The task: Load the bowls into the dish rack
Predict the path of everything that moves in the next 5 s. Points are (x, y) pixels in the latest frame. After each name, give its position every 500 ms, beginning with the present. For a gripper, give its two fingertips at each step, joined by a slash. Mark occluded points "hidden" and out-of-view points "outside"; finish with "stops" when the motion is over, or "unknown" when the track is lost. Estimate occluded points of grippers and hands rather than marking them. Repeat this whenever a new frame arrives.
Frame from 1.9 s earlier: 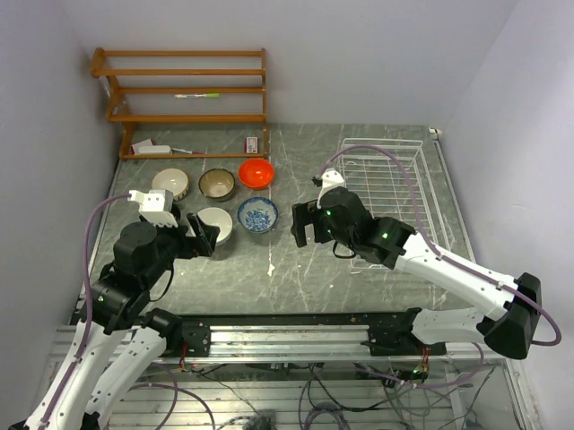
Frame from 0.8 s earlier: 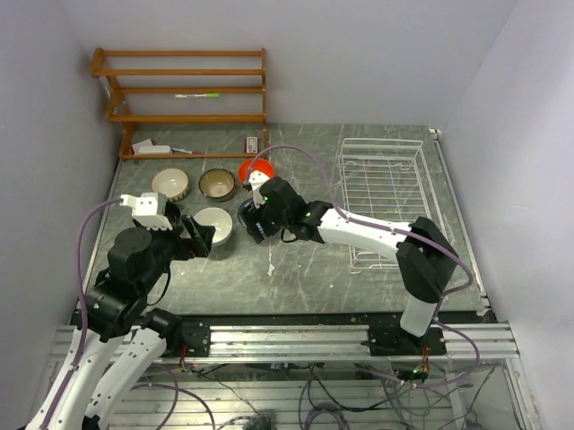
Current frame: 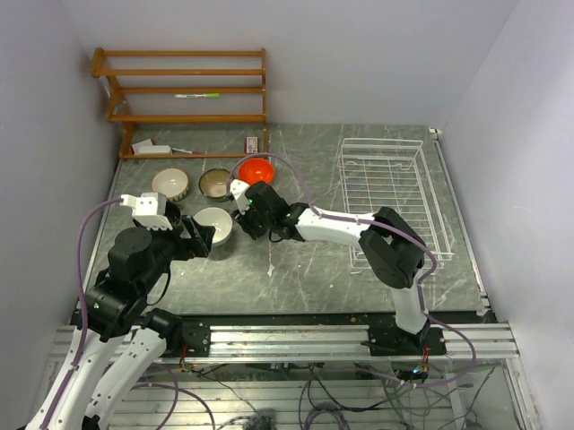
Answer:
blue patterned bowl: hidden hidden (264, 211) (321, 166) (360, 185) (360, 191) (366, 191) (370, 192) (362, 195) (364, 198) (365, 200)
robot's right gripper: (244, 230)/(250, 222) (249, 223)/(250, 221) (249, 226)/(250, 225) (310, 169)/(311, 169) (360, 177)/(360, 177) (360, 180)/(360, 180) (366, 181)/(367, 182) (373, 181)/(373, 183) (365, 179)/(364, 180) (375, 185)/(374, 189) (378, 188)/(378, 197)

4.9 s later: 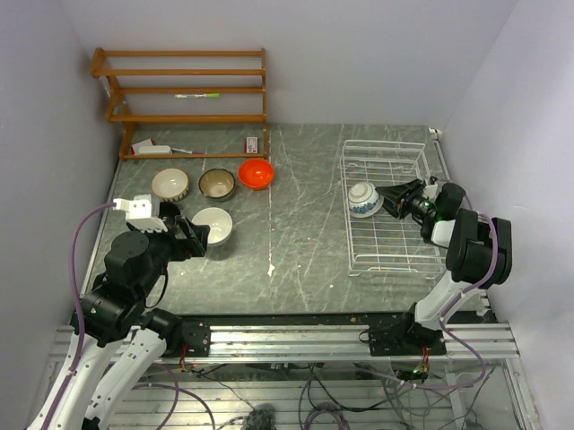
blue patterned bowl: (365, 200) (367, 202) (370, 204) (372, 206) (373, 208) (376, 224) (373, 243) (373, 245) (373, 245) hidden hidden
robot's right gripper: (377, 189)/(377, 196) (382, 188)/(387, 204) (392, 186)/(402, 201) (372, 170)/(392, 180) (364, 187)/(386, 192) (371, 205)/(394, 211) (367, 227)/(390, 233) (374, 221)/(398, 227) (303, 205)/(328, 200) (246, 211)/(267, 205) (226, 221)/(243, 216)

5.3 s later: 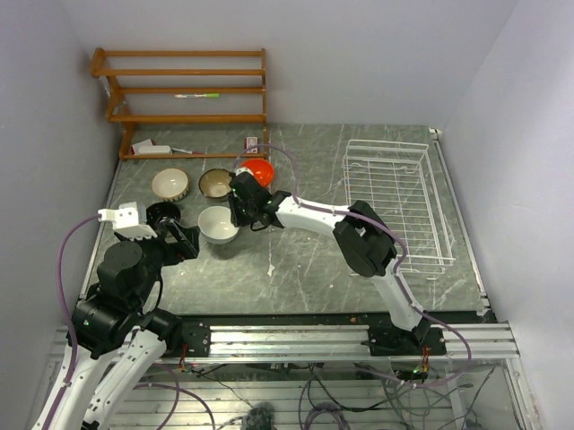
plain white bowl: (219, 225) (243, 228) (291, 220) (297, 223) (297, 223) hidden hidden (308, 198) (346, 179) (360, 188) (365, 188)
robot's right gripper: (232, 221)/(237, 220) (261, 222)/(262, 221) (310, 216)/(312, 216) (313, 220)/(316, 220) (301, 218)/(316, 216) (280, 236)/(293, 230) (284, 232)/(285, 232) (288, 197)/(289, 196) (352, 173)/(352, 174) (364, 179)/(364, 180) (374, 175)/(374, 176)

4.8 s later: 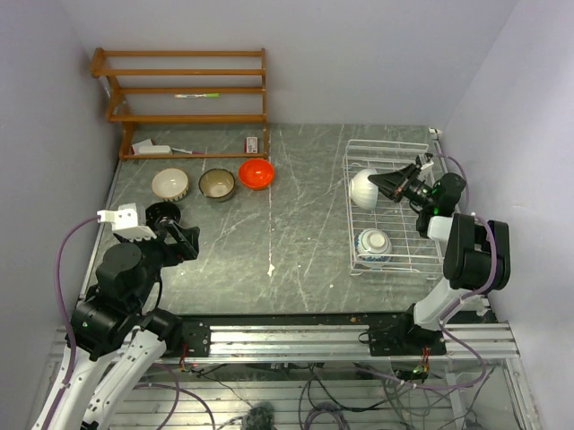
blue patterned bowl: (373, 245) (373, 245) (373, 245) (373, 245) (373, 245) (373, 246) (372, 252) (373, 256) (374, 260) stops
plain white bowl: (364, 189) (368, 185) (372, 184) (373, 181) (377, 176) (381, 180) (387, 188) (392, 192) (400, 197) (389, 193) (375, 183)
white wire dish rack: (394, 207) (394, 207) (394, 207) (394, 207) (394, 207) (394, 208) (398, 214) (401, 219) (403, 224) stops
robot's right gripper: (369, 177)/(369, 178) (378, 171)/(377, 172) (379, 171)/(379, 171) (381, 169)/(381, 169) (385, 162)/(385, 163) (388, 169)/(388, 170) (389, 179)/(389, 180) (395, 184)/(394, 185) (404, 189)/(403, 191) (400, 182)/(399, 183) (381, 171)/(381, 173)

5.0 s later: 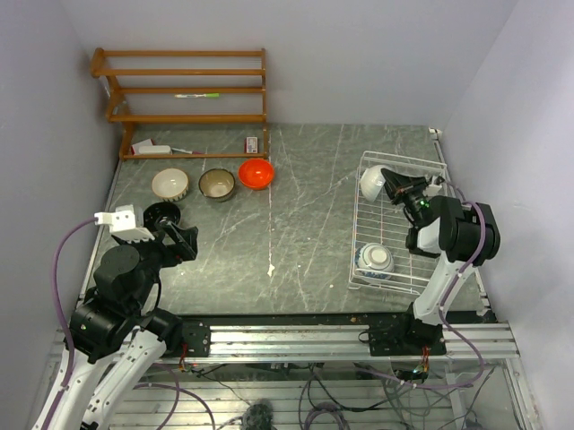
blue patterned bowl: (374, 261) (374, 261) (379, 260) (387, 260) (395, 259) stops
plain white bowl: (374, 183) (376, 187) (378, 186) (382, 183) (386, 181) (387, 181) (388, 184) (388, 184) (394, 191) (413, 216) (421, 230)
robot's right gripper: (381, 172)/(381, 173) (391, 185)/(390, 186) (391, 187)/(387, 197) (393, 183)/(394, 200) (388, 181)/(390, 198) (390, 178)/(397, 198) (390, 177)/(409, 195) (384, 156)/(408, 170) (383, 166)/(408, 176) (404, 190)/(429, 205) (417, 200)/(443, 220)

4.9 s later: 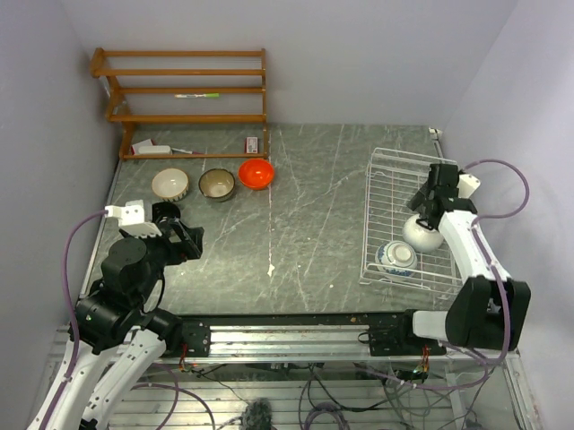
plain white bowl: (422, 233) (418, 222) (415, 215) (426, 234) (428, 235) (430, 239) (434, 260) (435, 268) stops
robot's left gripper: (168, 232)/(201, 227) (169, 232)/(201, 227) (169, 232)/(202, 227) (169, 232)/(202, 227) (169, 232)/(201, 227) (169, 232)/(202, 227) (170, 232)/(202, 227) (170, 232)/(202, 227) (170, 231)/(202, 226) (173, 211)/(202, 201) (168, 206)/(188, 198)
robot's right gripper: (420, 209)/(445, 228) (397, 187)/(421, 203) (405, 189)/(428, 208) (417, 207)/(440, 228) (405, 187)/(429, 206) (407, 186)/(429, 205) (408, 212)/(430, 232) (411, 216)/(434, 238) (392, 181)/(419, 198) (367, 179)/(393, 191) (356, 197)/(382, 205)

